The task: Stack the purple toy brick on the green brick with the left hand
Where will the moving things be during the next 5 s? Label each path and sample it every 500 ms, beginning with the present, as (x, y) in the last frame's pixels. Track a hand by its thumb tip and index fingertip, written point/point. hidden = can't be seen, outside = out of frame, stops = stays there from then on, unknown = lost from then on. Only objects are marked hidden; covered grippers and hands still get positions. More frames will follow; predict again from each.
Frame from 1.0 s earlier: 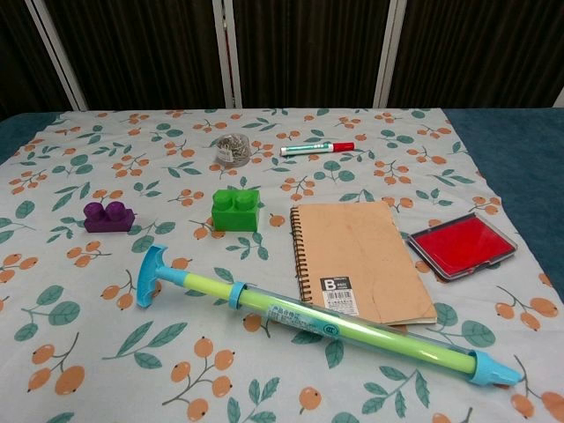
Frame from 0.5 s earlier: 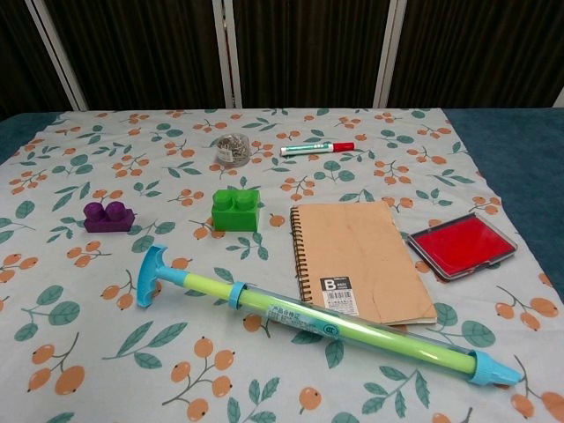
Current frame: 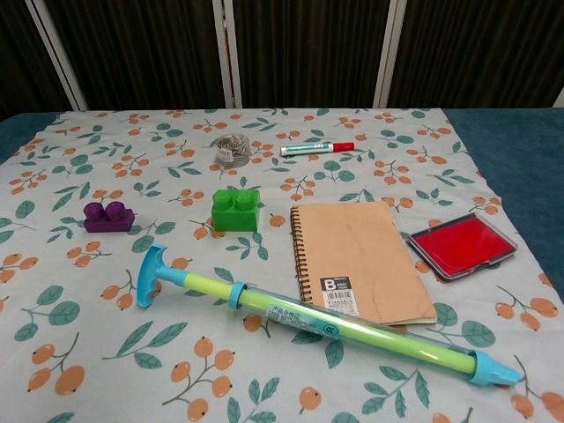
five-fingered robot hand: outside outside (40, 192)/(55, 160) (79, 207)/(94, 173) (91, 218)/(109, 180) (100, 230)/(119, 191) (100, 234)/(118, 200) (104, 235)/(121, 205) (103, 238)/(119, 210) (101, 235)/(116, 209) (104, 226)/(117, 199)

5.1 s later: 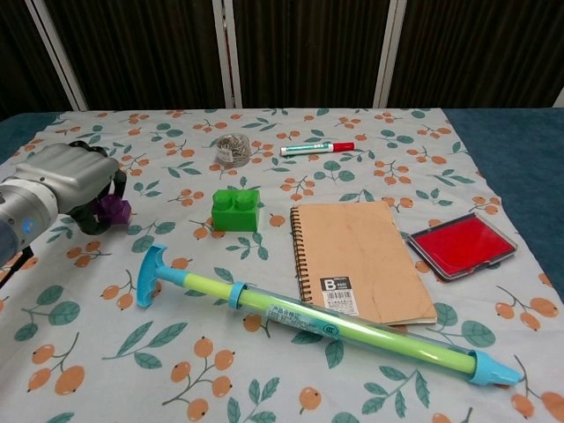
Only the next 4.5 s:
purple toy brick: (107, 209) (141, 140) (174, 147) (204, 165) (222, 182) (231, 190) (231, 195) stops
five-fingered robot hand: (105, 225)/(117, 197) (137, 156)/(152, 126) (170, 164)/(189, 131) (202, 182)/(220, 150) (218, 200)/(237, 170) (224, 207)/(245, 178) (225, 212)/(245, 183) (222, 218)/(243, 188) (221, 221)/(244, 189) (217, 210)/(257, 167)

